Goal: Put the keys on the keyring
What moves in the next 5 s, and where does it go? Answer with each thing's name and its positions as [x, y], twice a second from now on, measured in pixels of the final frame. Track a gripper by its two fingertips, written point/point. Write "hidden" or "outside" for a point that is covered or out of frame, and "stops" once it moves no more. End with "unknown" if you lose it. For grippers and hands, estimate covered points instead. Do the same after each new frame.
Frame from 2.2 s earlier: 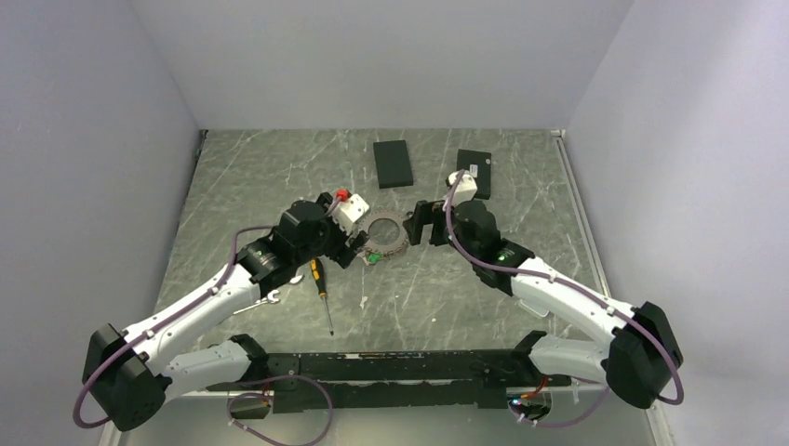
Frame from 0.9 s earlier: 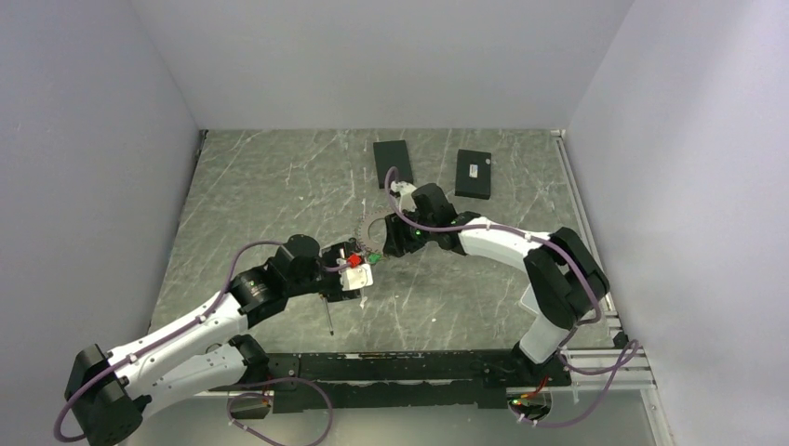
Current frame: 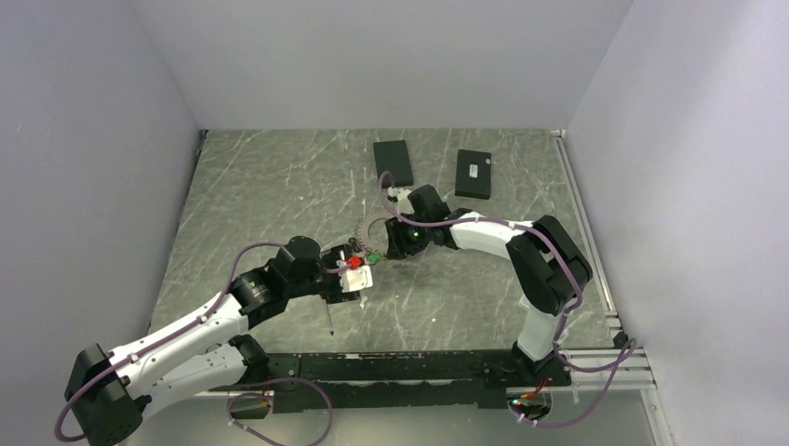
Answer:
large metal keyring: [383, 233] [382, 233] [381, 234] [382, 234] [382, 236] [379, 255] [376, 274] [377, 296] [379, 305] stops
robot's left gripper: [354, 259]/[358, 284] [354, 259]/[358, 284] [355, 260]/[359, 284] [355, 261]/[359, 284] [356, 264]/[360, 285] [358, 264]/[361, 285] [360, 258]/[362, 277] [366, 263]/[367, 278] [376, 277]/[375, 289] [379, 280]/[378, 288] [380, 283]/[380, 290]
robot's right gripper: [389, 256]/[399, 251] [392, 258]/[400, 253] [390, 258]/[397, 254] [393, 256]/[394, 255] [390, 251]/[391, 251] [380, 251]/[380, 250] [382, 261]/[382, 261] [382, 282]/[381, 281] [383, 287]/[383, 287] stops

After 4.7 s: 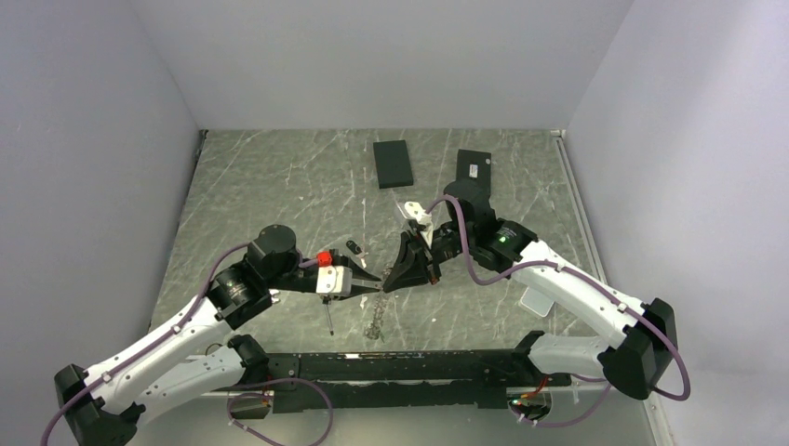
large metal keyring: [380, 304] [383, 299] [382, 305] [371, 301] [368, 298] [366, 291] [365, 285] [367, 299] [361, 312] [356, 306] [345, 298]
robot's left gripper: [380, 282]/[379, 290] [381, 287]/[381, 288] [380, 288]/[380, 288] [371, 285]/[371, 285] [363, 285]/[363, 285] [363, 284]/[363, 284] [362, 282]/[362, 282] [363, 283]/[363, 283] [361, 285]/[361, 285] [354, 287]/[354, 287] [334, 296]/[334, 296]
robot's right gripper: [383, 289]/[383, 288] [383, 289]/[383, 289] [383, 292]/[377, 277] [384, 279]/[382, 260] [376, 277]/[374, 261] [367, 288]/[365, 274] [372, 278]/[373, 268] [368, 269]/[369, 259] [369, 250]/[379, 233] [382, 229]/[398, 214] [355, 213]/[373, 206]

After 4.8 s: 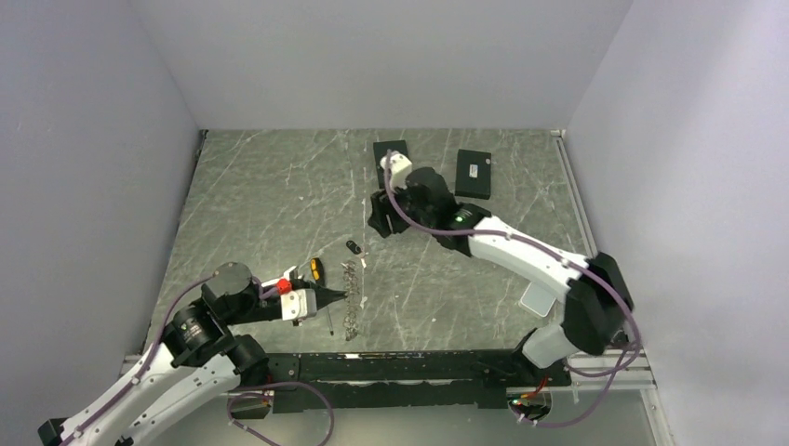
large metal keyring: [350, 299] [338, 296] [321, 304] [324, 295] stops
key with black tag: [356, 250] [356, 250] [357, 251] [359, 254] [361, 254] [364, 257] [368, 261] [364, 260] [365, 260] [360, 260] [359, 243]
robot's left gripper: [347, 295]/[347, 295] [315, 291]/[315, 291] stops
robot's right gripper: [370, 221]/[386, 210] [347, 226]/[361, 222] [352, 242]/[363, 239] [350, 249]/[361, 244] [351, 251]/[360, 247] [355, 248]/[358, 247] [362, 250]/[364, 249] [377, 265]/[388, 257] [357, 250]/[371, 244] [356, 254]/[357, 253] [357, 239]/[357, 238]

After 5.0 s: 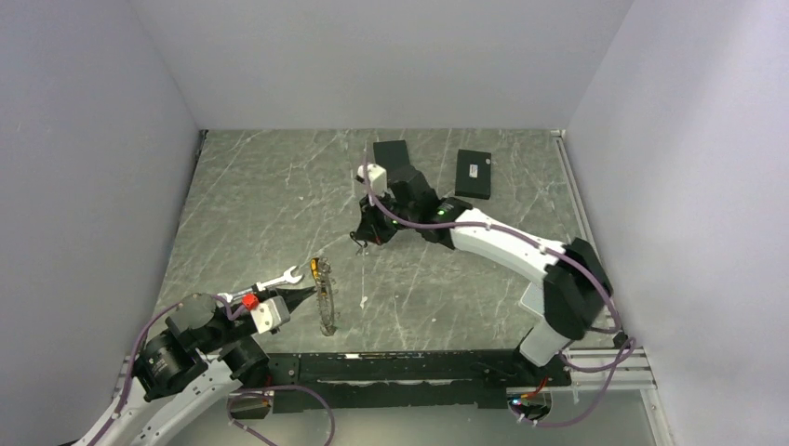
large metal keyring: [324, 296] [322, 296] [320, 297] [323, 297] [323, 296] [324, 298] [323, 300] [325, 300] [329, 299] [350, 299] [367, 292]
key with black tag: [359, 241] [374, 257] [387, 264] [401, 259] [401, 259] [401, 258] [401, 258] [401, 255] [389, 240] [377, 235] [376, 244]
robot's left gripper: [316, 289]/[316, 289] [316, 289]/[316, 289] [317, 289]/[317, 289] [319, 289]/[319, 289] [319, 289]/[319, 289] [318, 289]/[318, 289] [318, 289]/[318, 289] [318, 289]/[318, 289] [318, 289]/[318, 289] [345, 289]/[345, 289] [368, 277]/[368, 277]
robot's right gripper: [357, 236]/[357, 235] [375, 254]/[375, 254] [392, 253]/[393, 253] [405, 250]/[419, 248] [406, 256]/[419, 256] [404, 260]/[415, 262] [405, 263]/[410, 264] [408, 260]/[409, 260] [391, 239]/[392, 238] [382, 240]/[383, 240] [383, 244]/[383, 243]

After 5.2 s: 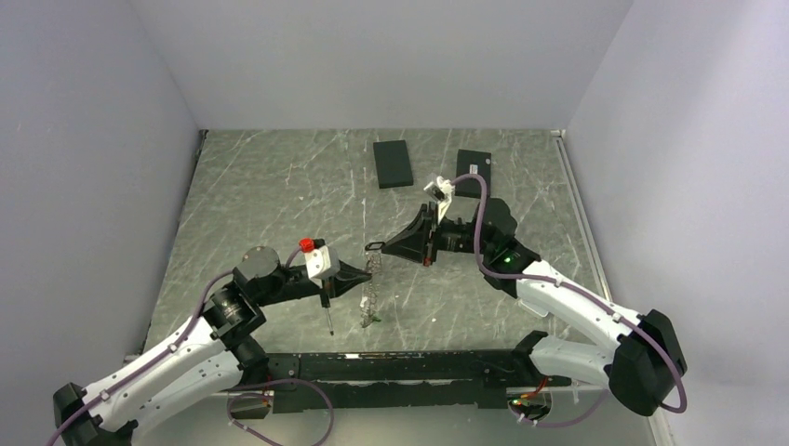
key with black tag: [376, 248] [372, 258] [371, 266] [370, 271] [367, 276] [367, 276] [364, 274] [364, 272] [360, 276] [358, 274] [354, 272]
robot's left gripper: [370, 276]/[370, 276] [369, 277]/[369, 277] [361, 277]/[361, 277] [359, 281]/[359, 281] [359, 281]/[359, 281] [359, 280]/[359, 280] [359, 282]/[359, 282] [359, 282]/[359, 282] [359, 281]/[359, 281] stops
robot's right gripper: [381, 248]/[381, 247] [376, 258]/[376, 258] [377, 265]/[377, 265] [376, 271]/[376, 271] [373, 278]/[373, 278] [371, 277]/[371, 277] [370, 274]/[370, 273] stops

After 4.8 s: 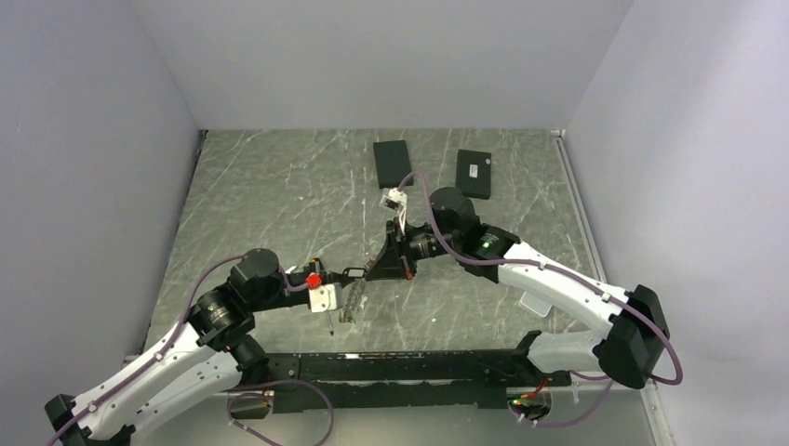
large metal keyring: [356, 290] [354, 289] [354, 287] [353, 286] [350, 288] [356, 287] [368, 269] [370, 273] stops
key with black tag: [356, 272] [350, 271] [345, 268] [342, 266] [344, 265] [355, 267] [368, 252] stops
robot's left gripper: [356, 277]/[356, 277] [353, 277]/[353, 277] [347, 275]/[347, 275] [346, 272]/[346, 272] [345, 257]/[348, 267] [342, 253]/[346, 263] [341, 255]/[346, 264] [351, 248]/[355, 255] [364, 259]/[367, 265] [371, 263]/[372, 265] [375, 265]/[375, 266]
robot's right gripper: [365, 276]/[365, 276] [356, 276]/[356, 275] [349, 273]/[349, 273] [346, 269]/[347, 269] [347, 270]/[348, 270] [355, 266]/[356, 266] [370, 254]/[371, 254] [379, 257]/[379, 256] stops

